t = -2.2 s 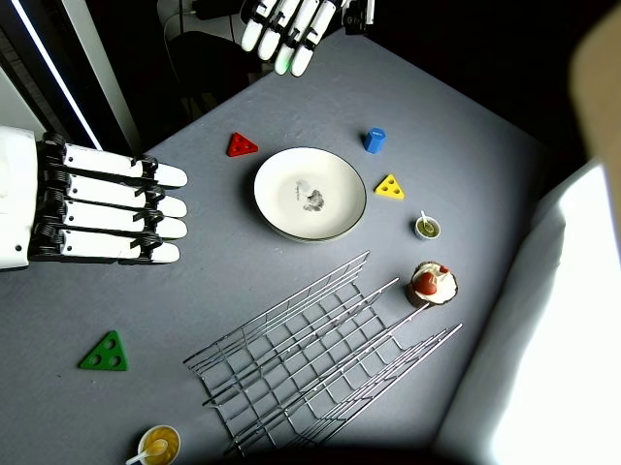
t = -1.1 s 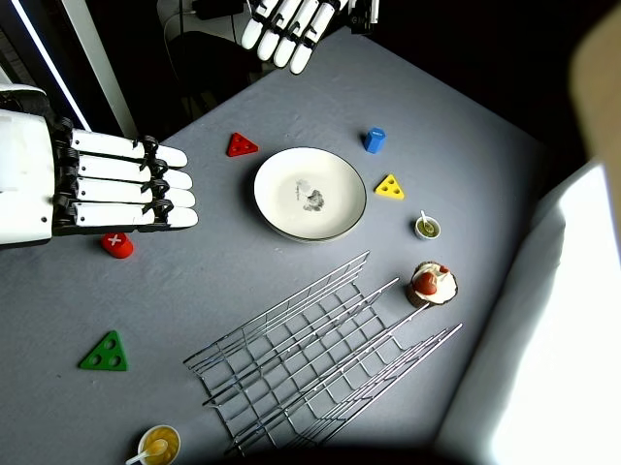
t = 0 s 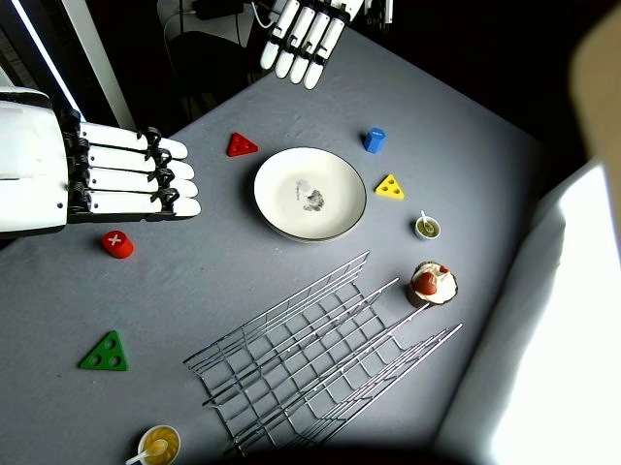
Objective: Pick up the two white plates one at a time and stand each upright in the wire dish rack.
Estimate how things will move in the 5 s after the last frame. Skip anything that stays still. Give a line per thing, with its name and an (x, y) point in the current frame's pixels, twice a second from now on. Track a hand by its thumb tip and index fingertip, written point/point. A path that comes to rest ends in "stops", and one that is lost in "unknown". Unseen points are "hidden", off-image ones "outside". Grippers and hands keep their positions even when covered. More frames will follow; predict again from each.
white plate with black rim: (310, 194) (310, 194) (310, 194) (310, 194) (310, 194) (310, 194) (312, 194) (306, 202) (298, 215) stops
left robot hand: (85, 155)/(185, 151) (109, 159)/(203, 150) (132, 164)/(220, 148) (148, 170)/(233, 150) (153, 179)/(239, 156) (159, 187)/(245, 162) (161, 189)/(247, 162) (168, 189)/(251, 156) (182, 221)/(260, 166) (206, 264)/(278, 187) (235, 260)/(294, 191)
right robot hand: (251, 0)/(265, 67) (254, 25)/(272, 95) (256, 49)/(280, 123) (259, 68)/(287, 144) (265, 78)/(294, 152) (271, 88)/(300, 160) (267, 95)/(297, 166) (257, 109)/(289, 180) (244, 125)/(275, 197) stops

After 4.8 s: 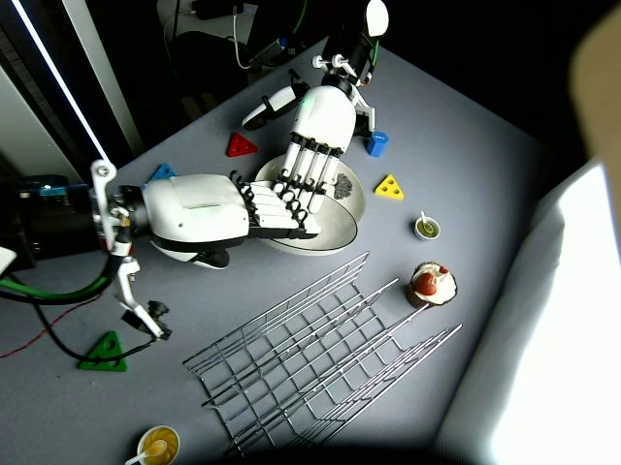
white plate with black rim: (299, 216) (297, 216) (296, 215) (291, 206) (288, 201) (297, 172) (318, 124) (327, 180) (342, 245) (343, 302) (344, 330)
left robot hand: (226, 262)/(291, 190) (249, 257)/(298, 193) (273, 253)/(306, 197) (261, 235)/(297, 180) (256, 222)/(288, 172) (269, 179)/(305, 121) (286, 111)/(340, 39) (291, 150)/(374, 97) (319, 204)/(392, 190) (327, 260)/(404, 274) (333, 279)/(416, 312)
right robot hand: (244, 126)/(276, 199) (244, 125)/(276, 199) (244, 125)/(277, 199) (254, 115)/(288, 184) (286, 98)/(333, 169) (299, 74)/(350, 142) (300, 66)/(350, 133) (300, 64)/(351, 132) (299, 65)/(350, 133) (297, 66)/(348, 133) (296, 68)/(346, 135)

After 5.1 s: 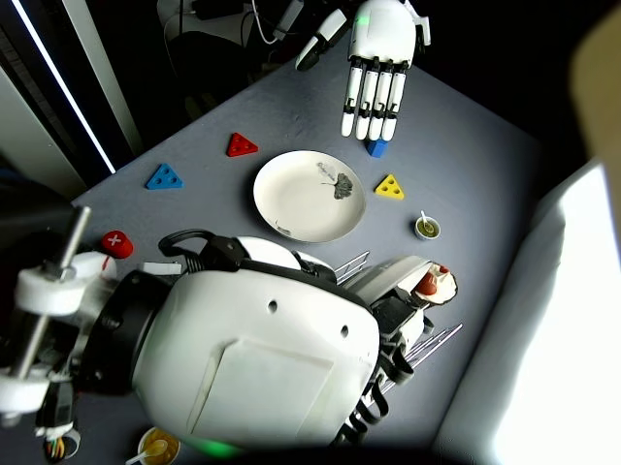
white plate with black rim: (344, 334) (339, 344) (336, 351) (343, 363) (350, 376) stops
wire dish rack: (315, 360) (315, 360) (315, 360) (327, 368) (338, 375) stops
left robot hand: (334, 281)/(419, 318) (338, 302)/(409, 347) (331, 312)/(404, 360) (347, 304)/(413, 364) (363, 295)/(423, 367) (363, 282)/(424, 363) (359, 267)/(422, 356) (366, 253)/(442, 359) (373, 216)/(500, 317) (354, 128)/(443, 185) (306, 111)/(347, 110)
right robot hand: (296, 69)/(345, 136) (295, 69)/(345, 136) (293, 71)/(343, 139) (285, 76)/(330, 145) (276, 81)/(317, 152) (274, 85)/(313, 155) (273, 88)/(311, 158) (273, 90)/(310, 160) (274, 91)/(312, 161) (273, 93)/(311, 163) (270, 96)/(307, 165)

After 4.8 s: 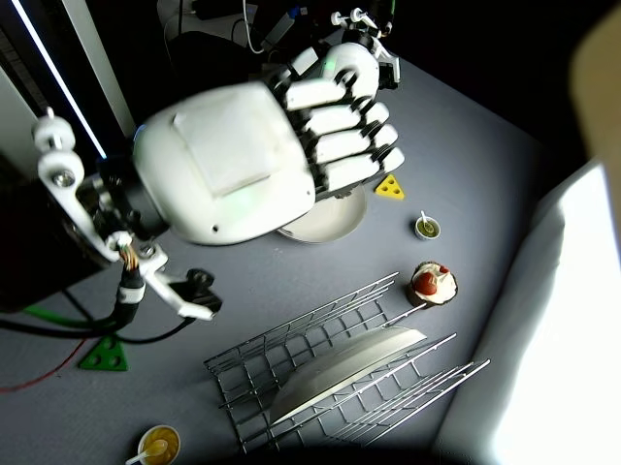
white plate with leaf print: (310, 196) (320, 184) (318, 182) (318, 182) (318, 182) (318, 183) (316, 182) (312, 174) (310, 178) (320, 177) (347, 185)
left robot hand: (335, 63)/(361, 85) (262, 184)/(327, 147) (264, 186)/(315, 148) (271, 193)/(316, 152) (278, 200)/(317, 155) (285, 208)/(319, 162) (289, 207)/(316, 161) (281, 189)/(311, 146) (291, 165)/(322, 126) (306, 148)/(343, 102) (326, 150)/(393, 116)
right robot hand: (272, 95)/(310, 165) (267, 97)/(304, 167) (267, 97)/(303, 167) (267, 96)/(303, 166) (267, 96)/(304, 166) (267, 96)/(304, 166) (268, 97)/(304, 166) (279, 86)/(323, 156) (291, 65)/(340, 134) (292, 52)/(343, 121) (289, 44)/(339, 115)

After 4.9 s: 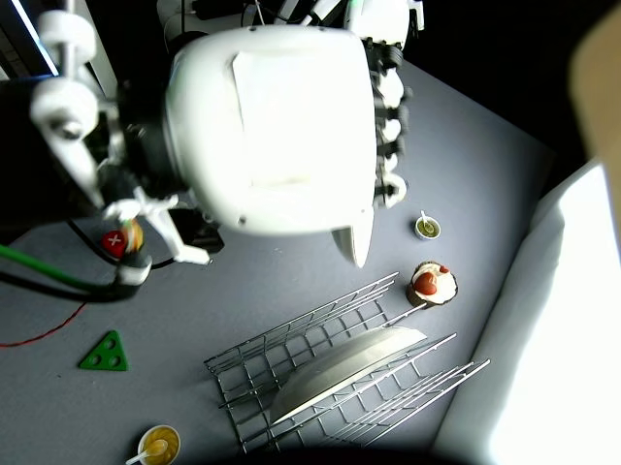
white plate with leaf print: (347, 171) (347, 244) (335, 249) (336, 275) (329, 299) (327, 311) (328, 321) (328, 330) stops
left robot hand: (328, 136)/(388, 87) (318, 205)/(411, 232) (310, 205)/(398, 242) (313, 230)/(402, 277) (307, 253)/(382, 297) (307, 269)/(377, 315) (308, 283)/(378, 334) (310, 293)/(380, 346) (320, 287)/(388, 333) (329, 280)/(396, 320) (341, 254)/(415, 325)
right robot hand: (290, 46)/(341, 116) (285, 40)/(333, 111) (276, 32)/(324, 105) (263, 31)/(304, 104) (256, 31)/(296, 105) (254, 30)/(294, 104) (253, 30)/(293, 103) (252, 29)/(292, 103) (250, 28)/(289, 103) stops

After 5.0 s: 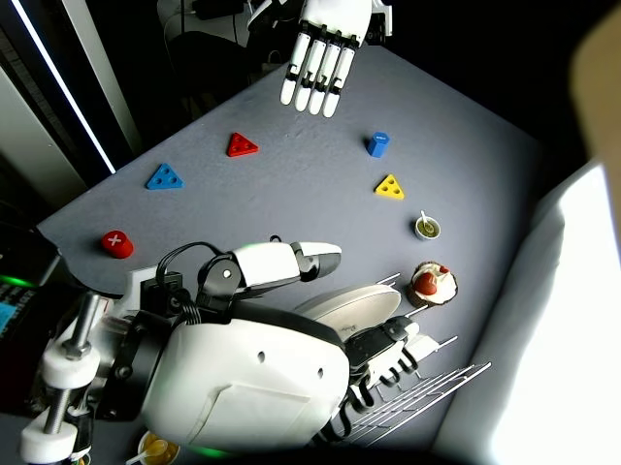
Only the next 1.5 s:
left robot hand: (341, 254)/(415, 325) (386, 192)/(506, 294) (276, 168)/(387, 213) (165, 145)/(269, 133)

